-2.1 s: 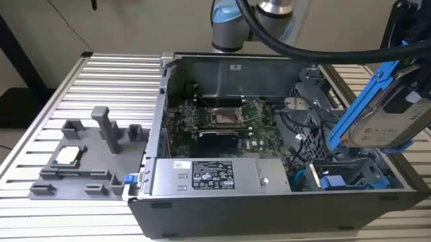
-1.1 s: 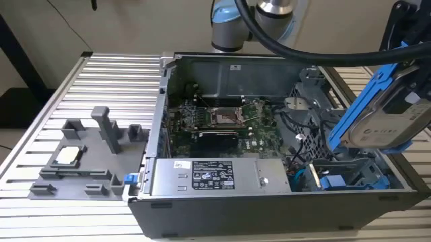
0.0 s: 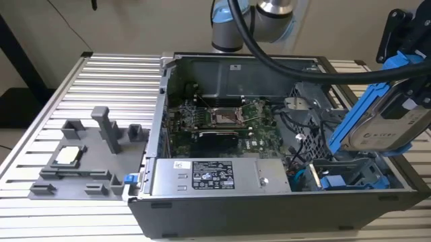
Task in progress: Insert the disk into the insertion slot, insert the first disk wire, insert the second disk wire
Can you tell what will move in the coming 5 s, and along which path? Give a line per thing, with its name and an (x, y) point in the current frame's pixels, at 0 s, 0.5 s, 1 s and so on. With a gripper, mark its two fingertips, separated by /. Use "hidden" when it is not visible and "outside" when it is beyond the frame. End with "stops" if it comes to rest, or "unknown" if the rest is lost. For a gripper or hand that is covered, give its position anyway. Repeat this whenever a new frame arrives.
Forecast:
hard disk in blue caddy: (397, 108) (394, 111) (391, 113) (388, 115) (386, 117) (384, 119) (383, 121) (381, 123) (379, 126) (377, 128) (375, 130)
gripper: (378, 103)/(390, 115) (376, 105)/(388, 118) (373, 108)/(384, 121) (370, 109)/(380, 121) (367, 111)/(377, 123) (366, 113)/(376, 125) (366, 115)/(375, 127) (364, 118)/(373, 130) (362, 120)/(371, 133) (360, 123)/(369, 135) (358, 125)/(367, 138)

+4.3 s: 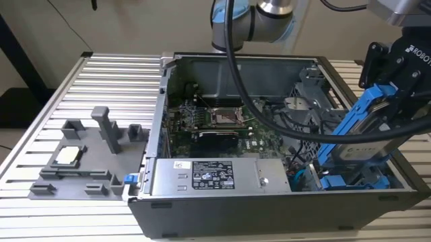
hard disk in blue caddy: (378, 127) (376, 129) (374, 131) (373, 133) (371, 136) (368, 138) (366, 141) (363, 144) (360, 148) (357, 151) (355, 153)
gripper: (361, 122)/(370, 134) (359, 124)/(368, 137) (358, 127)/(366, 139) (357, 129)/(366, 141) (357, 130)/(365, 143) (355, 133)/(364, 145) (352, 136)/(360, 148) (349, 140)/(357, 152) (346, 143)/(354, 155) (344, 146)/(351, 158) (341, 149)/(348, 161)

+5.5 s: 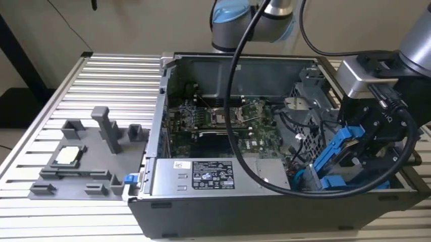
hard disk in blue caddy: (353, 155) (343, 170) (337, 178) stops
gripper: (340, 151)/(347, 162) (340, 150)/(347, 163) (340, 147)/(349, 163) (346, 139)/(356, 156) (351, 133)/(362, 150) (358, 132)/(369, 148) (366, 129)/(377, 145) (367, 127)/(379, 143) (363, 124)/(375, 140) (361, 122)/(373, 137) (357, 120)/(369, 134)

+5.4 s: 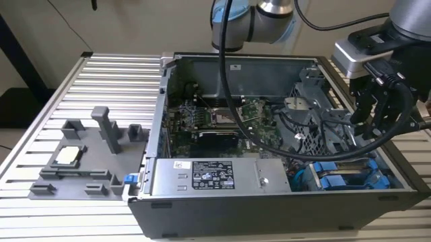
gripper: (357, 121)/(369, 135) (356, 121)/(368, 135) (356, 121)/(368, 135) (358, 123)/(366, 134) (360, 126)/(363, 131) (360, 127)/(364, 131) (361, 128)/(365, 133) (362, 129)/(365, 134) (362, 131)/(365, 135) stops

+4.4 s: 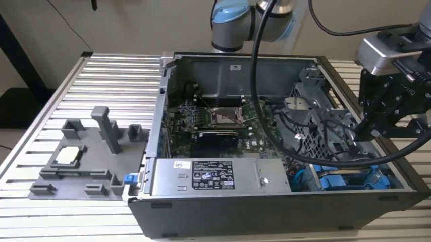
gripper: (361, 132)/(365, 137) (361, 134)/(364, 138) (362, 136)/(365, 141) (363, 140)/(366, 144) (364, 142)/(367, 147) (363, 144)/(366, 149) (362, 146)/(365, 151) (362, 148)/(365, 152) stops

